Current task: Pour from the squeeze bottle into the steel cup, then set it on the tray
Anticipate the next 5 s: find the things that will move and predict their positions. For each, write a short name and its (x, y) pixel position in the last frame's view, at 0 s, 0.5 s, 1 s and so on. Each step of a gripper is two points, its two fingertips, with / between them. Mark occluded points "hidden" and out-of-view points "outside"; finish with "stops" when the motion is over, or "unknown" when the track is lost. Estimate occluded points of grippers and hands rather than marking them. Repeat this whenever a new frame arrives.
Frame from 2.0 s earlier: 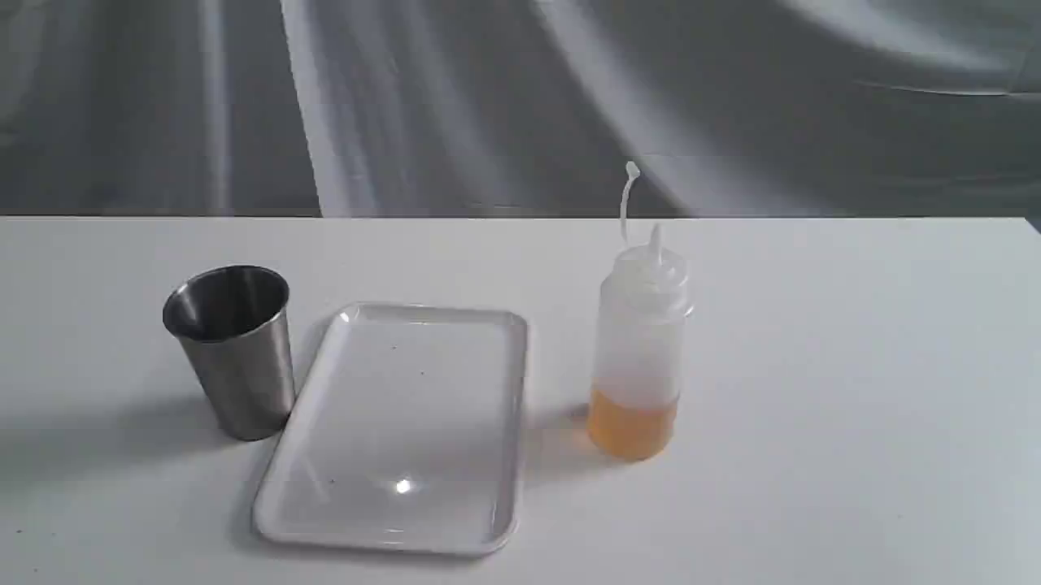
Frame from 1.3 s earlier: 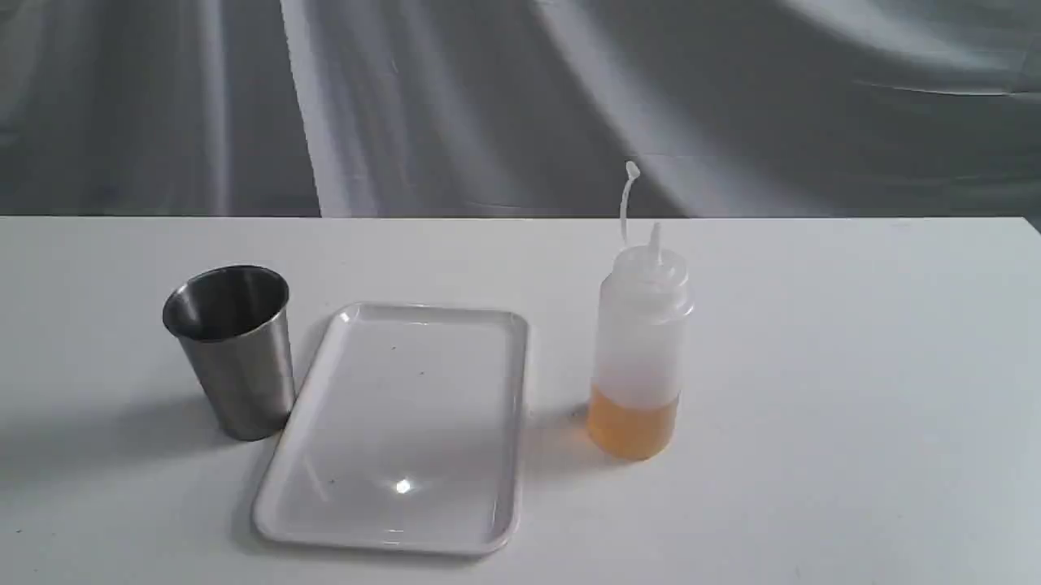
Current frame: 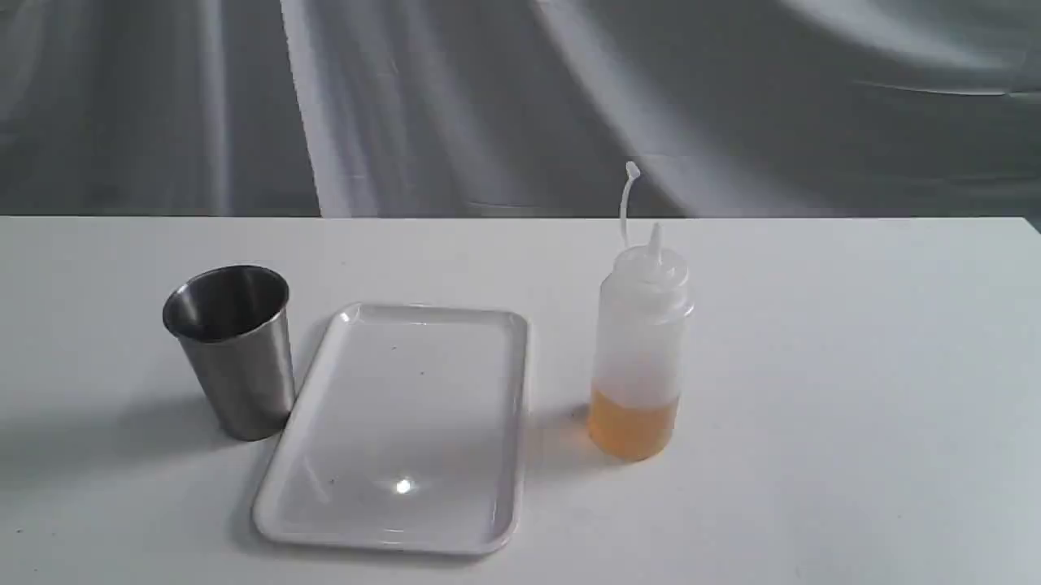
robot's right gripper: outside outside outside outside outside (1039, 13)/(1039, 13) (860, 295)/(860, 295) (767, 394)/(767, 394) (716, 419)/(721, 417) (636, 465)/(766, 399) (630, 469)/(759, 409)

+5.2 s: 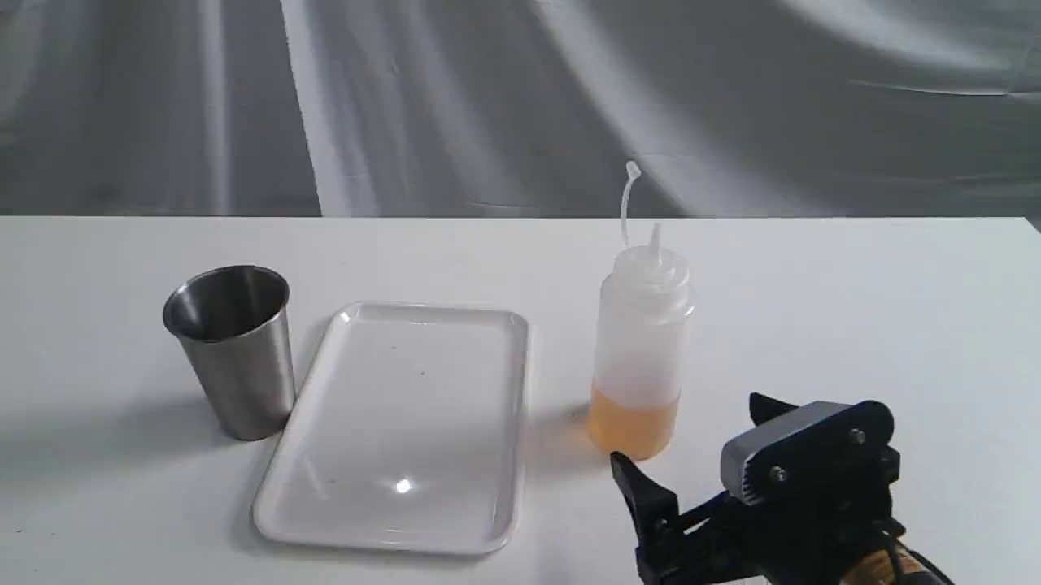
translucent squeeze bottle with amber liquid: (639, 353) (639, 353) (639, 353) (639, 353) (639, 353) (639, 353) (639, 353) (640, 353) (641, 353) (644, 279) (649, 169)
robot's right gripper: (622, 462)/(749, 405) (603, 398)/(734, 348) (592, 423)/(716, 373) (587, 406)/(708, 359) (583, 387)/(703, 348) (575, 379)/(690, 341) (578, 359)/(692, 325) (573, 379)/(684, 344) (588, 376)/(662, 349) (595, 355)/(671, 327) (614, 233)/(701, 200)

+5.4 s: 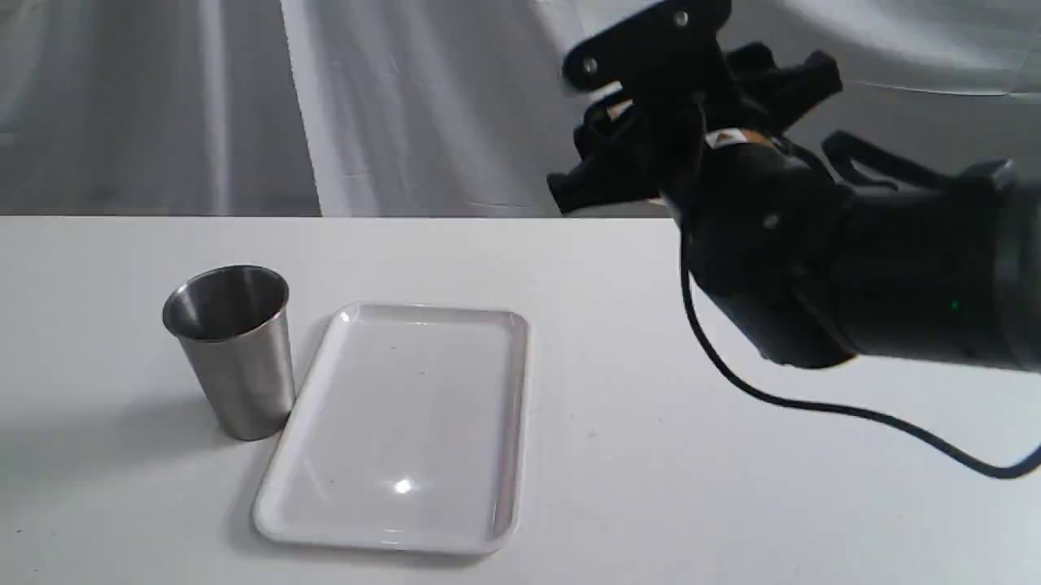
translucent squeeze bottle with amber liquid: (654, 73) (582, 47) (501, 24) (400, 29) (357, 83) (363, 110) (368, 137) (372, 157) (373, 168) (375, 180) (395, 200)
robot's right gripper: (610, 114)/(706, 66) (501, 41)/outside (437, 39)/outside (296, 55)/(394, 3) (320, 158)/(391, 90) (370, 167)/(432, 92) (383, 211)/(425, 125) (408, 227)/(438, 140) (398, 242)/(421, 154) (401, 241)/(416, 152) (441, 255)/(431, 167)

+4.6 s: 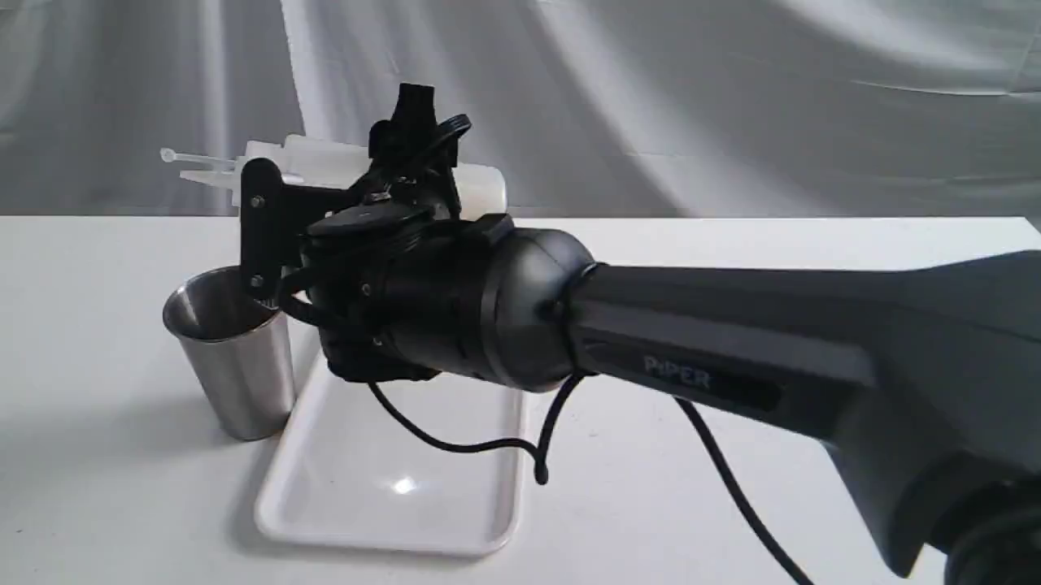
translucent squeeze bottle with amber liquid: (376, 182) (398, 200) (400, 181) (396, 166) (393, 163) (389, 160) (387, 165) (385, 171) (387, 137) (390, 80) (387, 63)
robot's right gripper: (410, 241)/(419, 151) (446, 248)/(432, 161) (453, 207)/(427, 121) (455, 192)/(419, 108) (443, 171)/(406, 86) (445, 180)/(397, 102) (444, 176)/(395, 99) (443, 191)/(406, 109) (425, 174)/(448, 87) (366, 86)/(446, 26) (349, 66)/(444, 22)

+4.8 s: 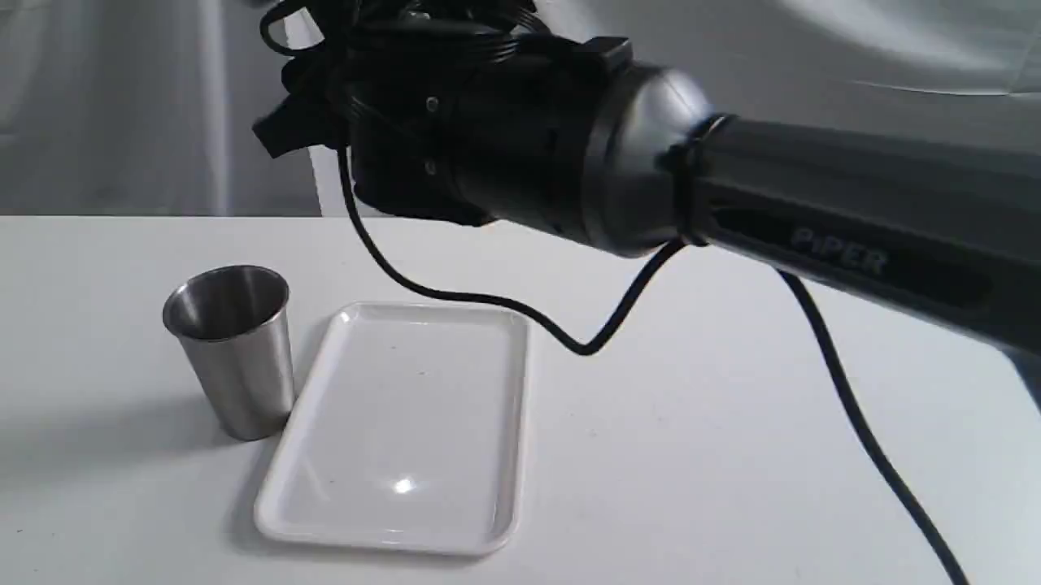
translucent squeeze bottle with amber liquid: (390, 58) (382, 69) (373, 118) (372, 174) (396, 224) (400, 275) (397, 304) (386, 317) (389, 344) (392, 358) (396, 356)
robot's right gripper: (339, 73)/(429, 22) (344, 111)/(440, 68) (288, 208)/(380, 174) (317, 226)/(402, 185) (347, 288)/(423, 242) (345, 313)/(419, 266) (350, 350)/(419, 302) (335, 352)/(404, 304) (343, 380)/(410, 334) (347, 391)/(413, 344) (353, 389)/(420, 346)

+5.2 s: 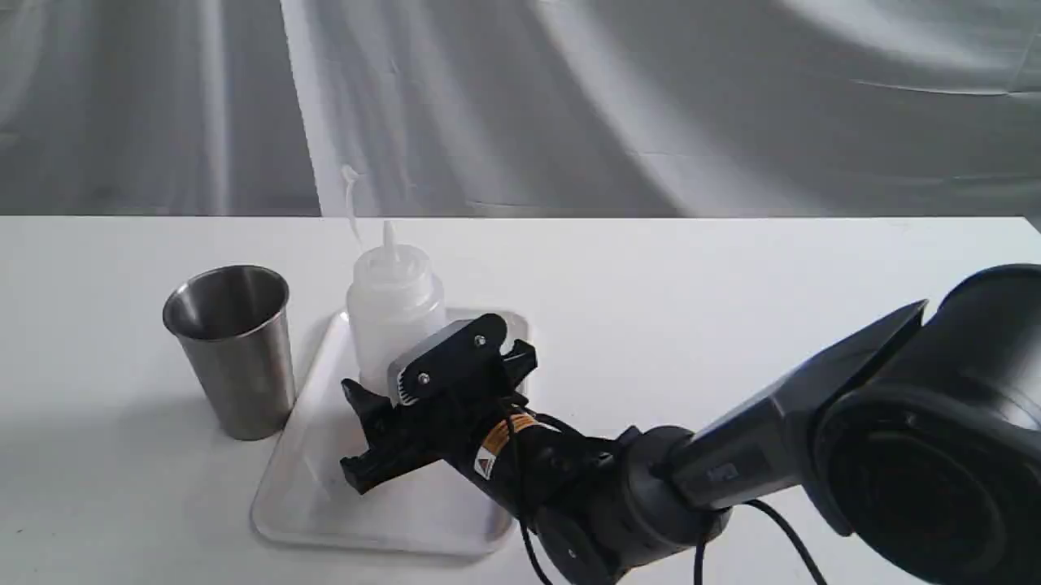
robot's right gripper: (356, 388)/(423, 345) (340, 391)/(434, 334) (335, 392)/(437, 332) (339, 398)/(441, 337) (365, 423)/(469, 356) (388, 438)/(494, 348) (453, 401)/(581, 303) (635, 368)/(666, 341) (846, 381)/(846, 381) outside outside

